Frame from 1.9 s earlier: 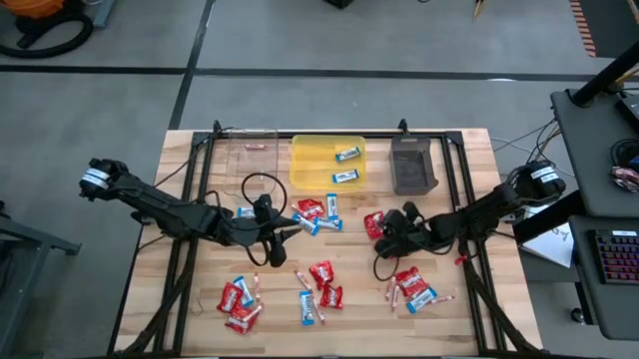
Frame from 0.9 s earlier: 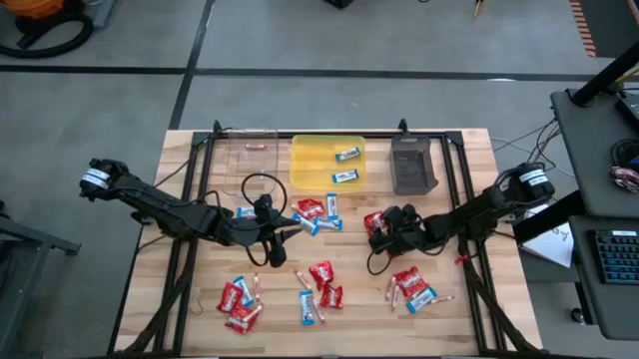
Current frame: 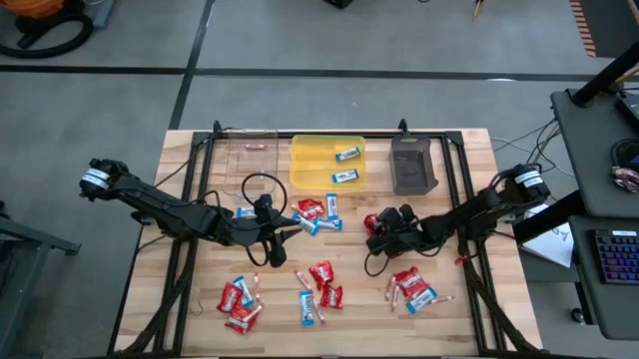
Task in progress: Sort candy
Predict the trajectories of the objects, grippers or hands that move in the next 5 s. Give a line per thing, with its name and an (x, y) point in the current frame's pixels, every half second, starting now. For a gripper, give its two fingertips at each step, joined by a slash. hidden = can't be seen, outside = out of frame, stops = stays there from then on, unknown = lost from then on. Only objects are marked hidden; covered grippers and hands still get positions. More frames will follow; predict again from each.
red candy packet: (373, 224) (368, 225) (366, 225) (365, 221) stops

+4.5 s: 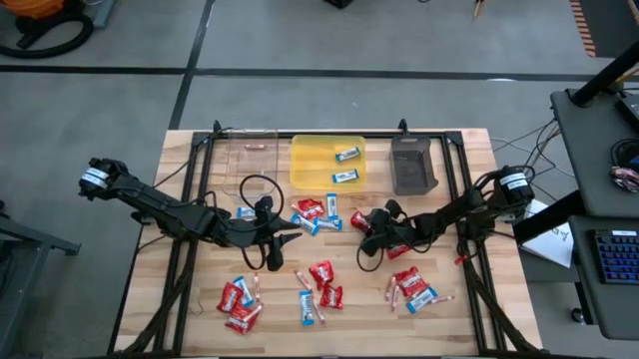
red candy packet: (361, 222) (360, 221) hidden hidden (411, 182) stops
robot's left gripper: (300, 227)/(302, 233) (300, 227)/(302, 233) (299, 225)/(300, 231) (299, 225)/(300, 231) (295, 239)/(295, 244) (279, 254)/(280, 258) (255, 245)/(257, 249) (244, 275)/(246, 278) stops
robot's right gripper: (364, 227)/(368, 220) (360, 222)/(362, 218) (395, 164)/(398, 163) (408, 159)/(415, 158) (396, 161)/(405, 158) (372, 189)/(379, 183) (365, 205)/(371, 197) stops

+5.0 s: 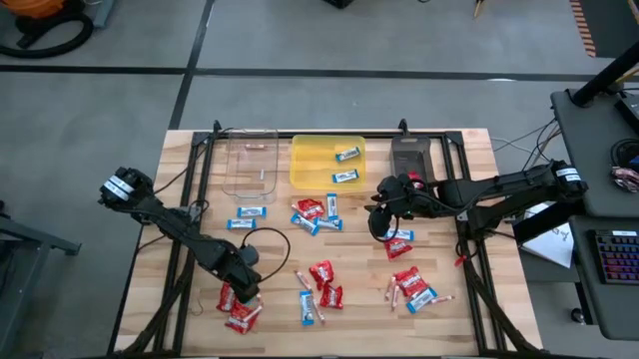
robot's left gripper: (239, 276)/(242, 280) (249, 269)/(249, 269) (252, 255)/(252, 255) (240, 267)/(245, 269) (235, 270)/(249, 276) (239, 268)/(251, 274) (240, 268)/(251, 273) (244, 265)/(246, 266) (267, 250)/(267, 251) (294, 279)/(294, 281) (294, 259)/(294, 261)
robot's right gripper: (365, 207)/(371, 200) (365, 207)/(371, 199) (365, 207)/(371, 199) (364, 210)/(370, 202) (366, 211)/(371, 204) (365, 211)/(370, 203) (365, 211)/(370, 203) (364, 212)/(369, 204) (355, 216)/(360, 208) (326, 245)/(326, 233) (315, 256)/(314, 244)

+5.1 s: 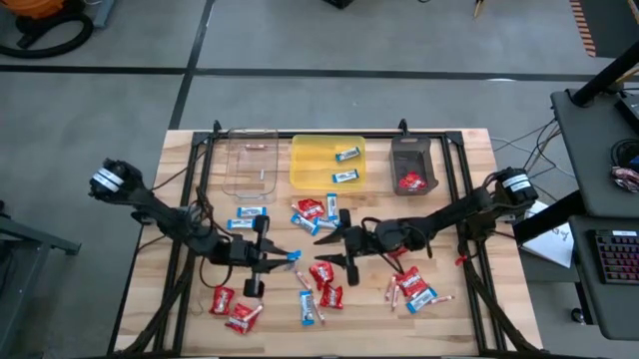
blue candy bar: (293, 256) (307, 252) (317, 254) (318, 249) (318, 239) (321, 225) (327, 190) (331, 156) (323, 155) (313, 151) (311, 152)
robot's left gripper: (294, 258)/(294, 260) (308, 253)/(308, 255) (318, 256)/(318, 258) (317, 247)/(317, 257) (313, 237)/(314, 250) (303, 233)/(304, 246) (296, 232)/(297, 245) (289, 224)/(291, 236) (289, 222)/(291, 234) stops
robot's right gripper: (314, 257)/(313, 245) (313, 264)/(310, 252) (312, 262)/(311, 255) (312, 260)/(312, 259) (314, 248)/(314, 246) (318, 232)/(319, 231) (322, 194)/(323, 193) (329, 165)/(330, 164) (321, 163)/(322, 162) (310, 158)/(311, 157) (312, 161)/(313, 160)

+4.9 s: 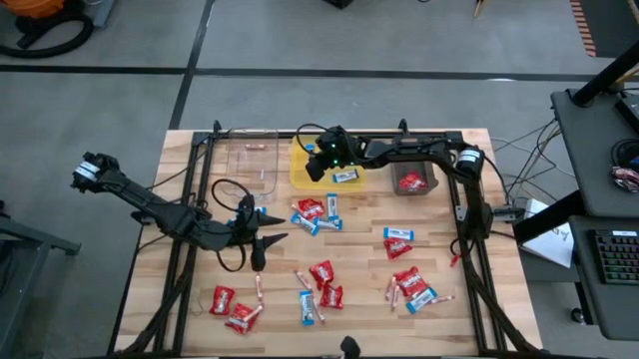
robot's left gripper: (285, 222)/(288, 233) (285, 222)/(287, 233) (285, 222)/(287, 233) (285, 223)/(288, 234) (290, 229)/(293, 239) (297, 241)/(299, 252) (301, 268)/(300, 279) (306, 273)/(304, 285) (304, 273)/(302, 283) (302, 278)/(302, 280) (295, 272)/(295, 273)
robot's right gripper: (311, 159)/(312, 158) (311, 163)/(314, 161) (311, 159)/(317, 154) (314, 177)/(317, 171) (325, 217)/(327, 209) (348, 250)/(348, 241) (361, 267)/(361, 258) (365, 270)/(366, 260) (365, 268)/(365, 259) stops

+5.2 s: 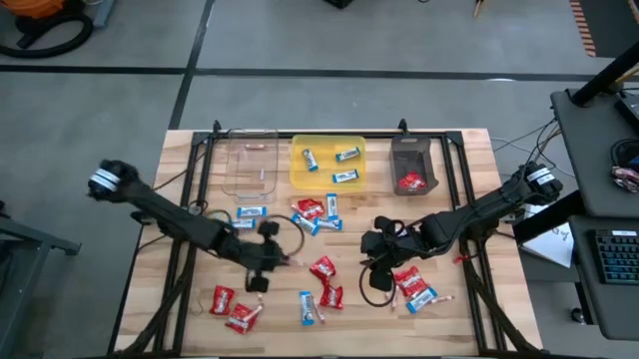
pink candy roll: (293, 262) (259, 198) (251, 165) (253, 161) hidden hidden hidden hidden hidden (263, 153) hidden
robot's left gripper: (288, 259)/(288, 259) (260, 190)/(260, 191) (246, 165)/(246, 165) (250, 155)/(250, 156) (254, 152)/(254, 153) (252, 154)/(252, 154) (254, 155)/(255, 158) (254, 154)/(255, 157) (252, 150)/(255, 158) (263, 144)/(267, 151) (285, 177)/(286, 182)
robot's right gripper: (361, 262)/(362, 253) (357, 253)/(359, 244) (357, 252)/(359, 244) (357, 251)/(359, 243) (357, 251)/(359, 243) (357, 251)/(359, 242) (356, 252)/(358, 243) (355, 253)/(358, 242) (355, 253)/(358, 242) (355, 253)/(358, 242) (370, 258)/(374, 250)

